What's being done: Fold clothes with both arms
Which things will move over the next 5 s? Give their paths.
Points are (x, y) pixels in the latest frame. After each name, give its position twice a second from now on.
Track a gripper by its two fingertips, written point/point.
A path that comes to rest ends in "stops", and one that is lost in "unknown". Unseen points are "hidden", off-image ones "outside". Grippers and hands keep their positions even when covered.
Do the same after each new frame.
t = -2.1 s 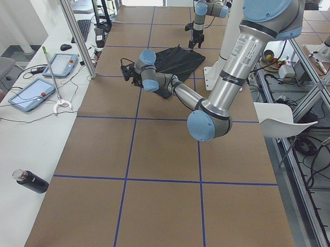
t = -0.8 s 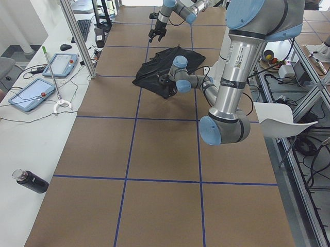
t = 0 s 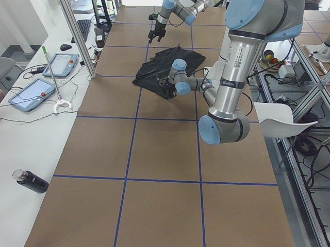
black shirt: (169, 70) (169, 70) (160, 73) (150, 76) (145, 77) stops
robot's left gripper: (168, 99)/(164, 93) (164, 95)/(163, 95) (143, 89)/(143, 89) (114, 81)/(114, 81) (106, 77)/(106, 75) (111, 86)/(112, 75) (117, 96)/(119, 85) (118, 102)/(120, 91) (119, 106)/(121, 94) stops
robot's right gripper: (150, 43)/(158, 42) (150, 43)/(158, 42) (150, 43)/(158, 42) (149, 43)/(157, 42) (149, 44)/(156, 43) (149, 52)/(156, 51) (162, 63)/(163, 60) (170, 65)/(169, 63) (177, 65)/(174, 61) (179, 67)/(175, 63) (179, 69)/(175, 65)

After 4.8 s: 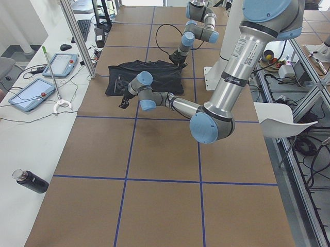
robot's right gripper: (179, 69)/(175, 65) (179, 69)/(176, 66) (180, 69)/(177, 66) (179, 68)/(178, 67) (177, 64)/(177, 64) (180, 61)/(180, 61) (180, 62)/(179, 60) (175, 65)/(175, 59) stops

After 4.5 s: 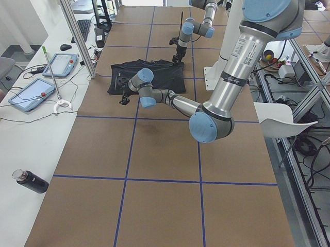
robot's left gripper: (120, 102)/(121, 90) (120, 102)/(121, 90) (120, 101)/(121, 89) (120, 100)/(121, 88) (120, 100)/(121, 88) (120, 100)/(121, 88) (121, 100)/(122, 88) (121, 99)/(122, 87) (134, 90)/(131, 77) (165, 86)/(160, 75) (181, 88)/(176, 78)

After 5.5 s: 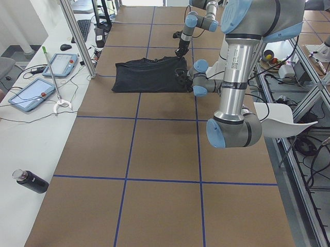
black shirt: (151, 76) (151, 76) (151, 76) (151, 76) (151, 76) (153, 75) (160, 73) (160, 73) (156, 74) (153, 75) (151, 75)
robot's left gripper: (186, 90)/(180, 80) (189, 92)/(184, 82) (188, 91)/(184, 84) (188, 91)/(185, 85) (186, 89)/(186, 88) (187, 85)/(187, 84) (192, 74)/(192, 74) (193, 63)/(193, 62) (170, 63)/(170, 63) (157, 70)/(157, 70) (146, 74)/(146, 73)
robot's right gripper: (179, 60)/(179, 60) (179, 60)/(180, 60) (179, 60)/(180, 60) (179, 60)/(180, 60) (179, 60)/(180, 60) (179, 60)/(180, 59) (184, 54)/(185, 53) (187, 45)/(187, 45) (166, 45)/(166, 45) (153, 51)/(153, 50) (145, 56)/(146, 56)

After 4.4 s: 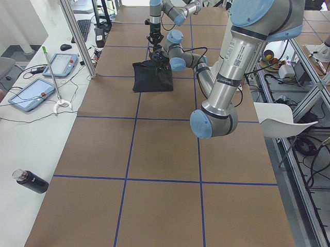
robot's left gripper: (159, 68)/(159, 68) (150, 72)/(150, 72) (129, 81)/(127, 78) (121, 88)/(116, 77) (123, 86)/(119, 74) (123, 86)/(121, 74) (123, 87)/(121, 74) (124, 88)/(122, 76) (124, 88)/(122, 75) (129, 90)/(129, 78) (134, 106)/(140, 94)
robot's right gripper: (155, 49)/(156, 49) (147, 55)/(148, 55) (137, 59)/(139, 59) (121, 56)/(130, 55) (126, 60)/(135, 58) (144, 68)/(146, 67) (149, 75)/(149, 75) (128, 72)/(128, 72) (119, 64)/(119, 64) (127, 46)/(127, 46) (138, 24)/(138, 24)

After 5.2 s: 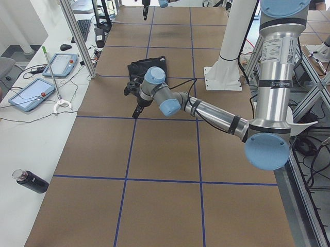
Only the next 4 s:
red bottle: hidden hidden hidden hidden hidden hidden (9, 216) (12, 214) (16, 213)
robot's left gripper: (135, 117)/(142, 106) (139, 152)/(149, 138) (142, 164)/(150, 148) (142, 167)/(150, 151) (146, 166)/(153, 150) (147, 166)/(155, 150) (148, 165)/(156, 149) (148, 166)/(155, 149) (147, 164)/(153, 147)
robot's right gripper: (146, 20)/(146, 19) (158, 16)/(157, 12) (162, 11)/(161, 6) (164, 9)/(163, 5) (164, 9)/(164, 4) stops

